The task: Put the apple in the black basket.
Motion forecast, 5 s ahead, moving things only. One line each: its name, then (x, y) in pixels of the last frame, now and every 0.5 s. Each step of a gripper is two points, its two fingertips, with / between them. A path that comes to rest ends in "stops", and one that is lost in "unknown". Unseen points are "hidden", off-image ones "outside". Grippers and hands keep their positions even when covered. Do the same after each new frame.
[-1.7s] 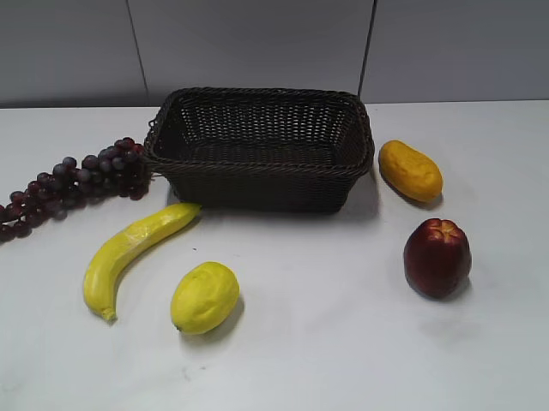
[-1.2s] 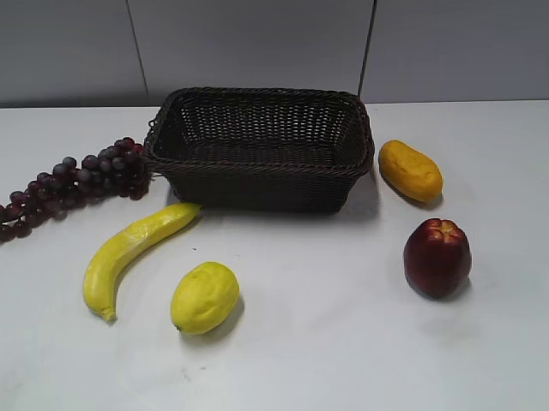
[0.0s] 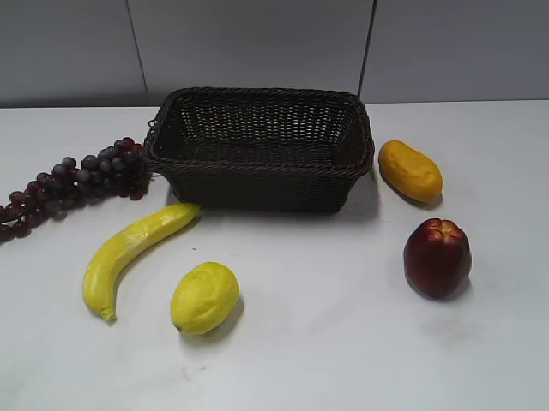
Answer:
dark red apple: (437, 258) (437, 258) (437, 258) (437, 258) (437, 258) (437, 258) (437, 258) (437, 258) (446, 261) (453, 236) (423, 122)
robot's right gripper: outside outside outside outside outside (464, 201)/(514, 202) (419, 217)/(472, 215) (414, 244)/(470, 240) (414, 251)/(465, 249) (431, 241)/(486, 236) (408, 101)/(461, 96)

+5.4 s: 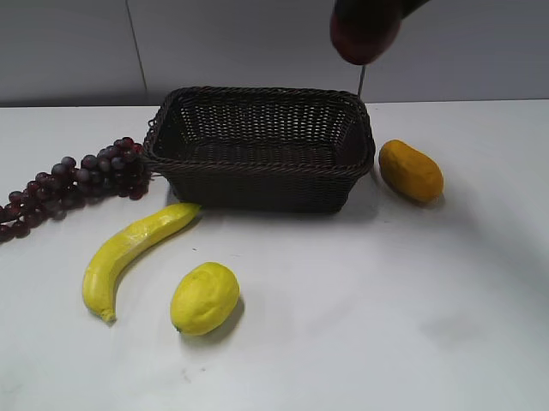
dark red apple: (365, 25) (337, 70) (308, 115) (285, 151) stops
robot's right gripper: (337, 14)/(385, 14) (270, 105)/(309, 98) (274, 149)/(310, 141) (266, 150)/(305, 142) (263, 78)/(304, 73) (369, 20)/(414, 20) (509, 29)/outside outside outside outside outside

